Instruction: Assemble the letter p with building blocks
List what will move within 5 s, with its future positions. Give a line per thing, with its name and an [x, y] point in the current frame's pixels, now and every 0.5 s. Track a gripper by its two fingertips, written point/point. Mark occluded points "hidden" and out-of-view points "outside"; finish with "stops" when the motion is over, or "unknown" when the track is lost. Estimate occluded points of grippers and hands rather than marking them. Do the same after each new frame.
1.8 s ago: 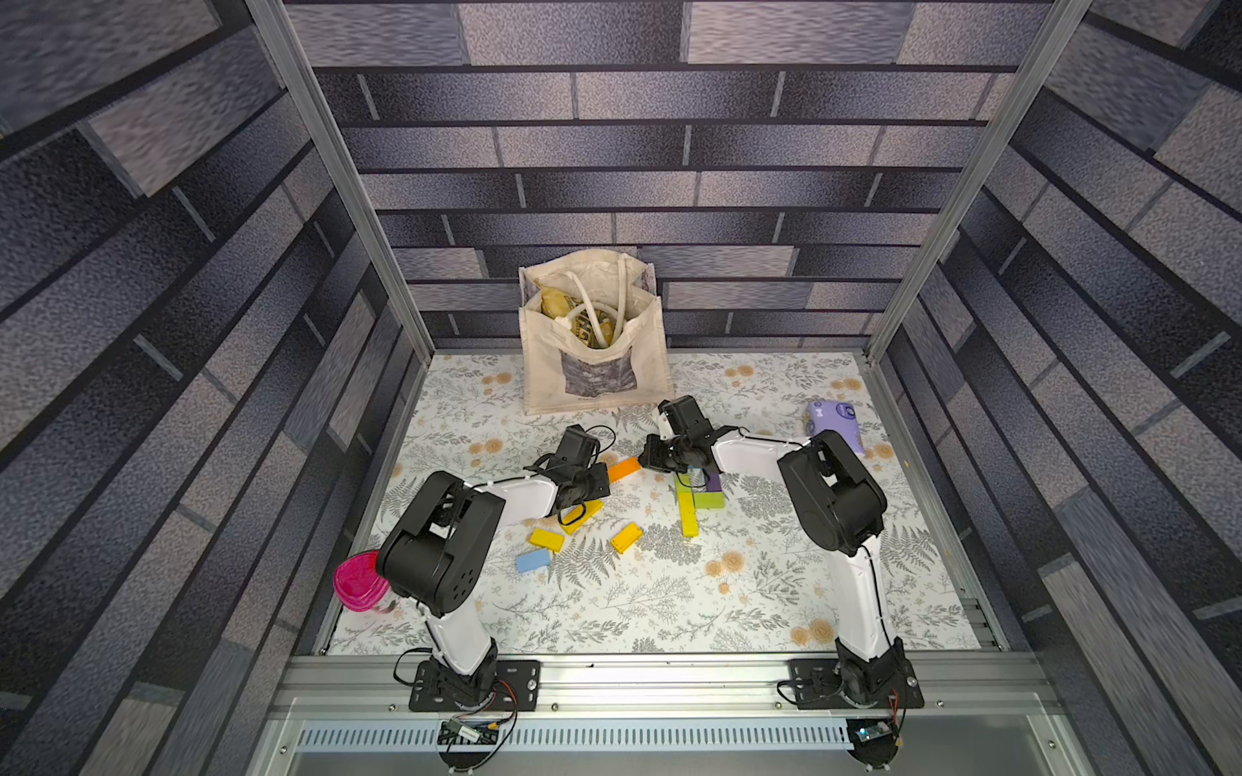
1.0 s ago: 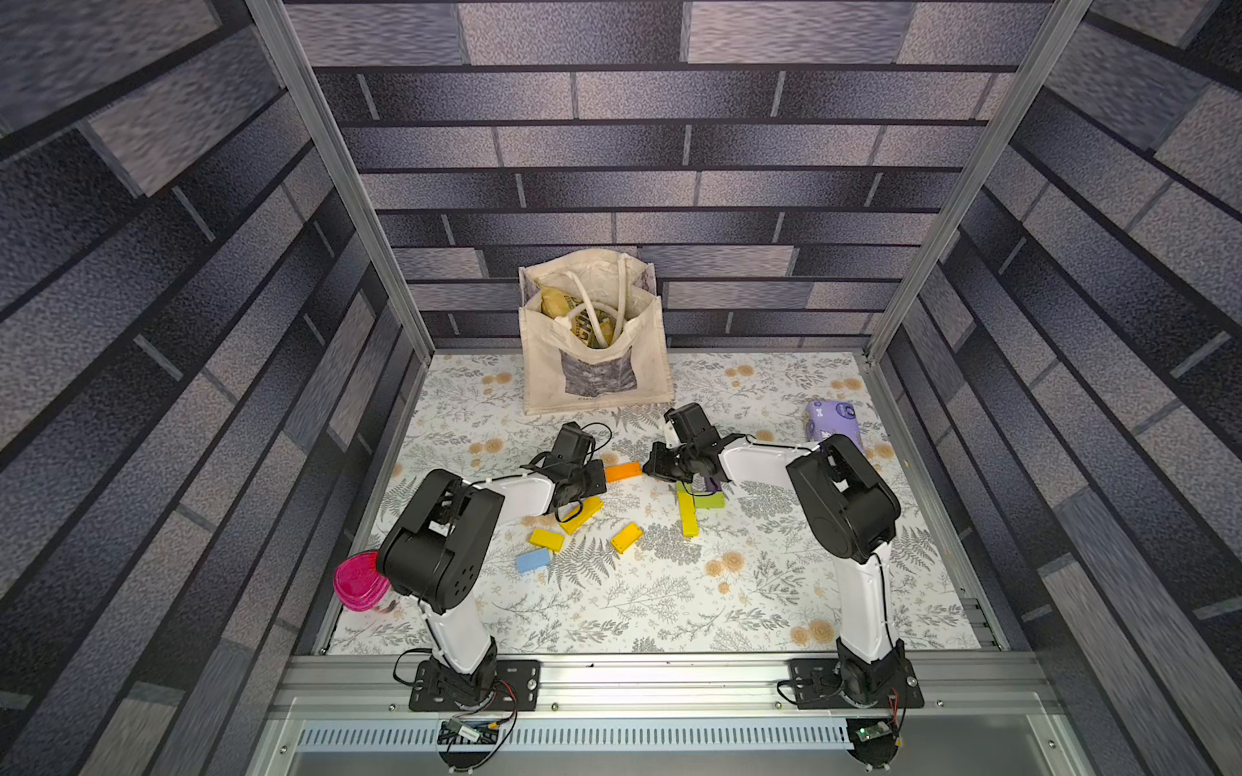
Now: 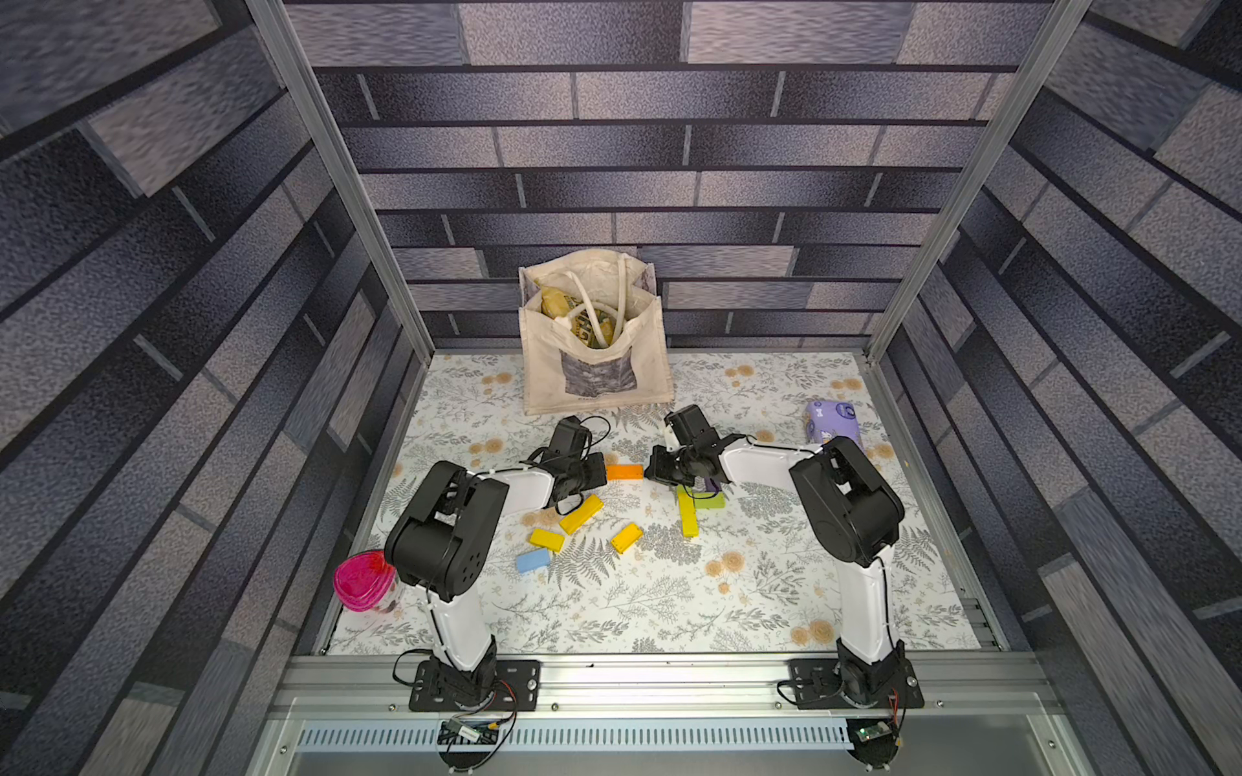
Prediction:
short yellow block: [627, 537] [627, 537] [627, 537] hidden hidden hidden hidden hidden hidden [635, 504] [636, 503]
robot's left gripper: [598, 471]/[598, 471] [572, 466]/[588, 462] [603, 502]/[630, 509] [612, 527]/[637, 540] [619, 532]/[633, 540] [615, 517]/[628, 519] [627, 503]/[640, 503] [630, 499]/[642, 498] [627, 500]/[646, 498] [619, 488]/[632, 486] [628, 498]/[628, 498]
robot's right gripper: [645, 475]/[645, 475] [660, 450]/[669, 451] [682, 427]/[710, 427] [698, 446]/[728, 447] [701, 448]/[732, 449] [701, 454]/[731, 455] [699, 454]/[729, 455] [697, 458]/[727, 460] [695, 461]/[725, 463] [695, 481]/[701, 482] [663, 498]/[664, 498]

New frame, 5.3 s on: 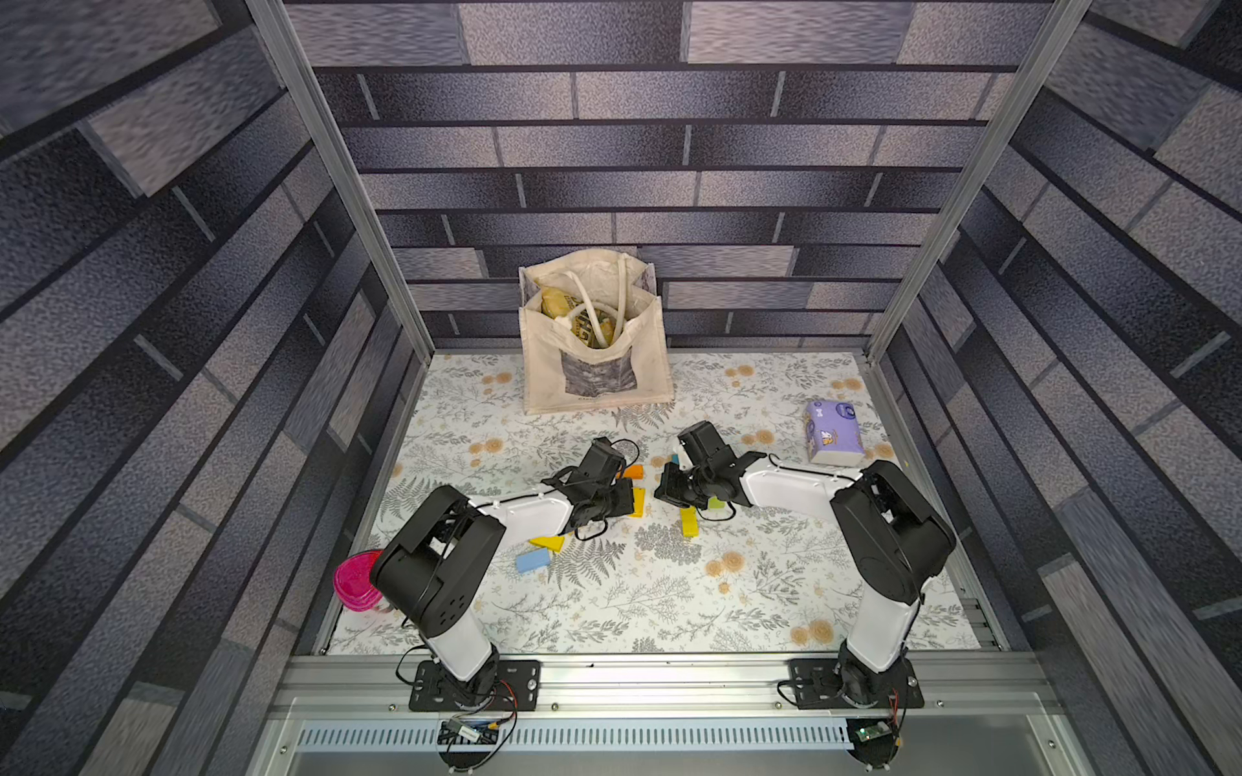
robot's left gripper: [627, 498]/[627, 498] [625, 504]/[625, 504] [627, 500]/[627, 500] [626, 496]/[627, 496] [628, 494]/[628, 493] [628, 493]/[628, 493] [628, 492]/[628, 492] [612, 493]/[621, 492] [578, 474]/[602, 472] [538, 519]/[569, 510] [529, 485]/[547, 463]
robot's right gripper: [654, 495]/[655, 495] [648, 504]/[649, 504] [644, 500]/[644, 500] [643, 496]/[644, 496] [644, 495]/[645, 495] [645, 493]/[645, 493] [645, 492]/[646, 493] [649, 487]/[650, 487] [659, 447]/[660, 447] [663, 448]/[674, 449] [662, 453]/[679, 455]

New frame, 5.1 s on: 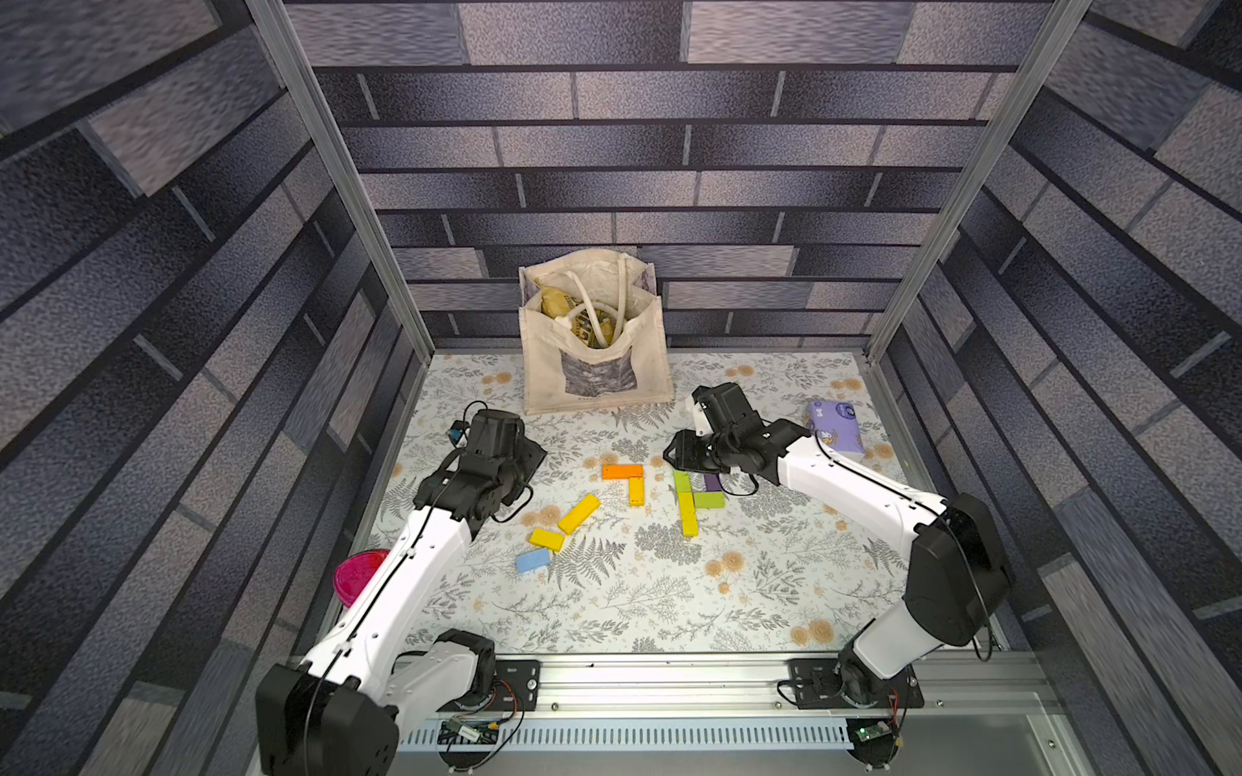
short yellow block: [547, 539] [547, 539] [547, 539] [549, 539] [548, 541] [532, 530] hidden [604, 501] [607, 512] stops
robot's left gripper: [524, 470]/[538, 448] [531, 508]/[545, 487] [529, 546]/[543, 525] [536, 546]/[549, 528] [540, 543]/[549, 531] [521, 532]/[531, 520] [565, 484]/[579, 477] [601, 489]/[615, 486] [606, 500]/[620, 498] stops
robot's right gripper: [663, 456]/[680, 458] [664, 460]/[682, 463] [660, 466]/[678, 469] [660, 467]/[678, 470] [661, 470]/[679, 473] [661, 470]/[679, 473] [666, 464]/[684, 466] [679, 454]/[698, 457] [682, 457]/[701, 460] stops

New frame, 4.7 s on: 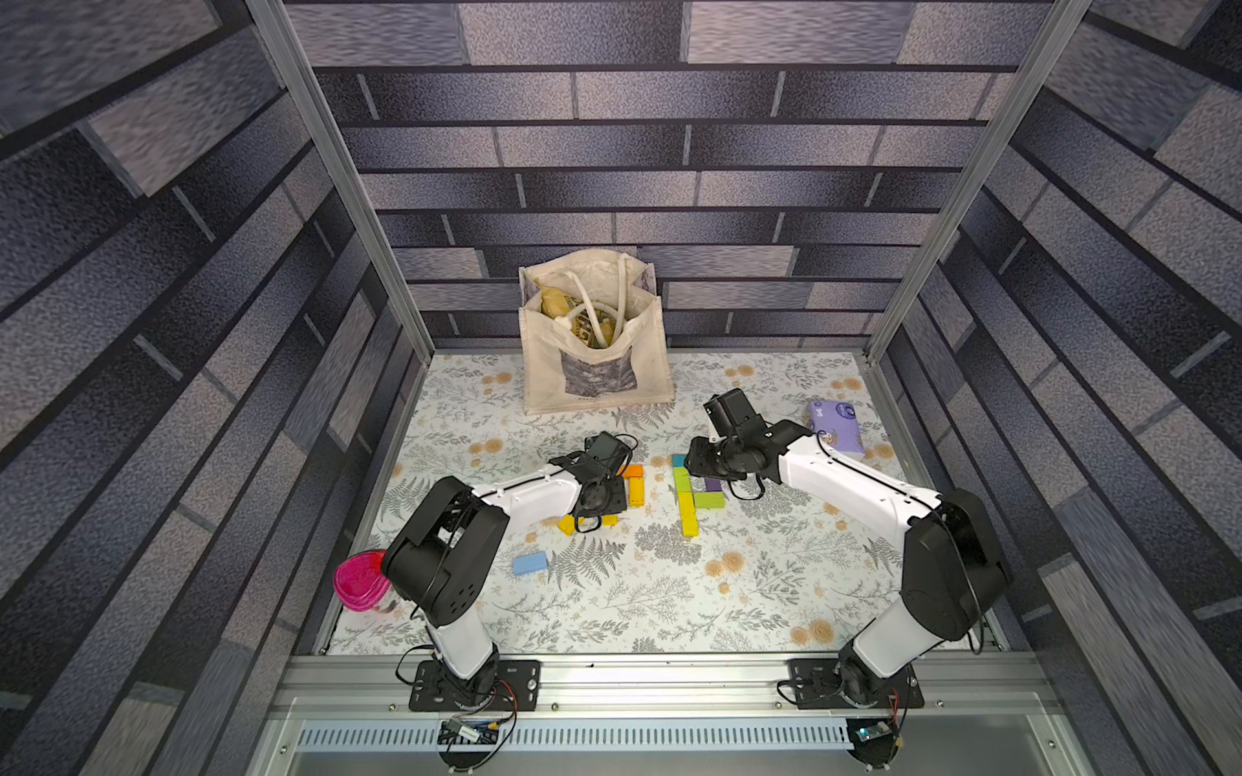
robot's right gripper: [686, 462]/[705, 464] [687, 465]/[707, 468] [678, 493]/[700, 496] [653, 526]/[654, 526] [622, 525]/[623, 525] [620, 536]/[621, 536] [612, 533]/[612, 533] [611, 528]/[612, 528] [610, 520]/[611, 520] stops

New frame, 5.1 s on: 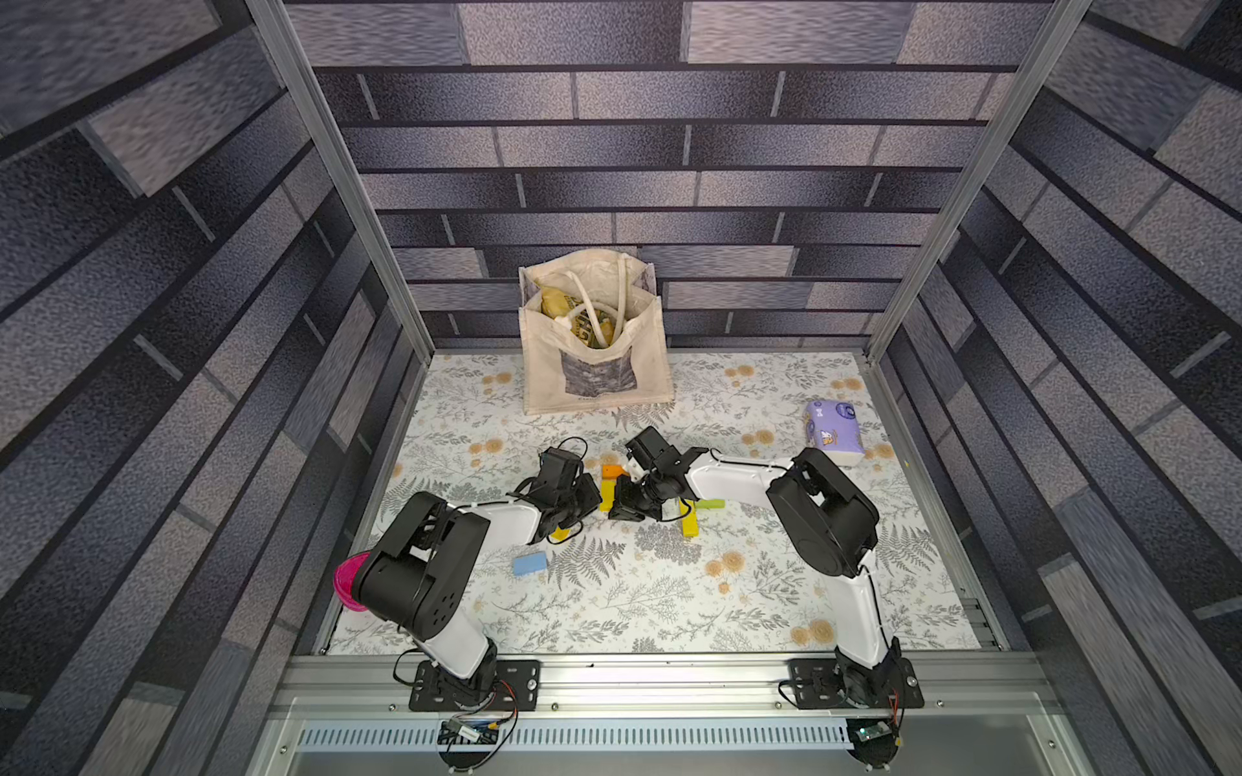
robot's left gripper: [596, 497]/[596, 497] [596, 497]/[596, 496] [595, 494]/[595, 493] [595, 490]/[595, 490] [595, 486]/[595, 486] [596, 484]/[596, 484] [596, 484]/[596, 483] [591, 481]/[591, 481] [541, 483]/[561, 470] [524, 527]/[556, 511] [515, 556]/[549, 537]
robot's right gripper: [612, 515]/[612, 515] [612, 514]/[613, 514] [613, 512]/[614, 512] [613, 511]/[614, 511] [613, 510]/[613, 511] [613, 511]/[613, 511] [613, 510]/[613, 511] [614, 512]/[614, 512] [617, 491]/[624, 491] [631, 475]/[650, 473] [640, 488]/[660, 486]

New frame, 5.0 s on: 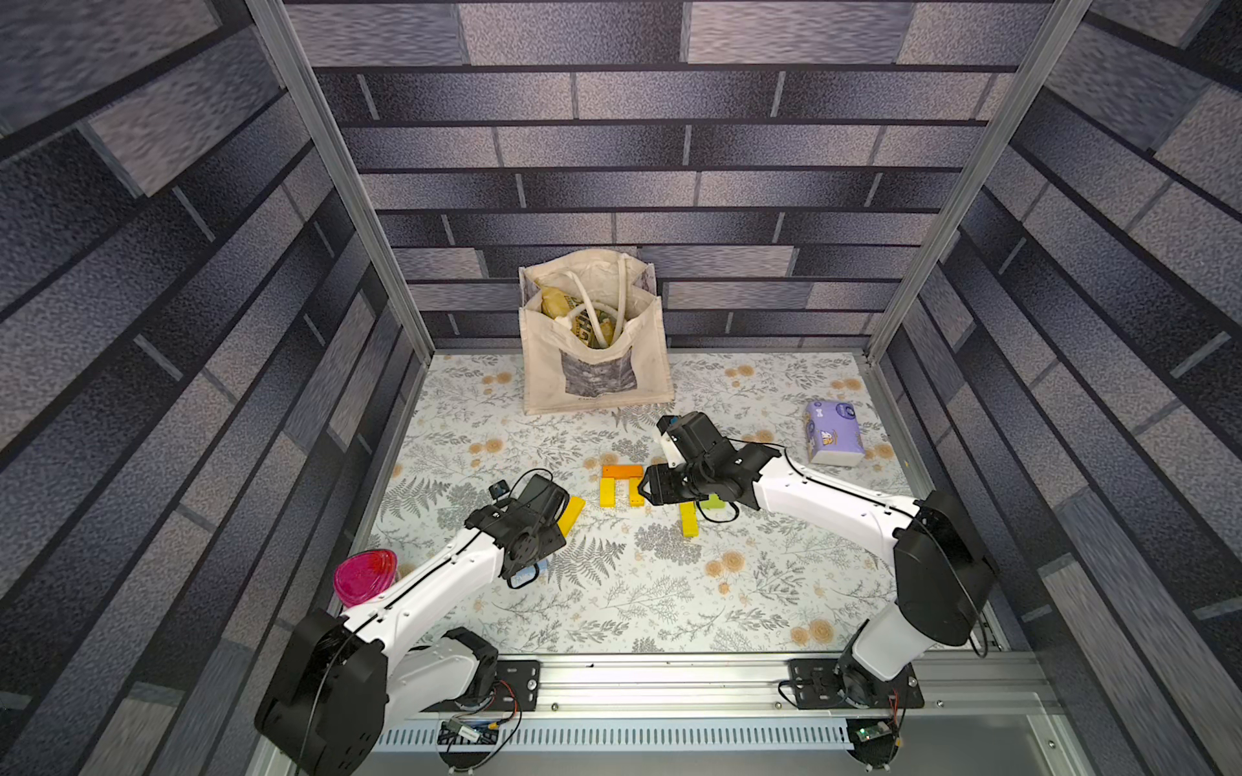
robot's left gripper: [515, 556]/[549, 537] [500, 565]/[538, 546] [509, 569]/[549, 554] [514, 568]/[551, 554] [519, 565]/[548, 555] [531, 538]/[561, 528] [562, 539]/[591, 535] [567, 543]/[596, 541] [582, 542]/[612, 543] [599, 528]/[628, 529] [589, 514]/[636, 515]
robot's right gripper: [640, 488]/[660, 486] [639, 492]/[659, 490] [638, 496]/[659, 494] [639, 497]/[660, 495] [640, 497]/[661, 496] [648, 489]/[668, 489] [668, 459]/[688, 462] [669, 456]/[689, 459] [674, 463]/[694, 466] stops

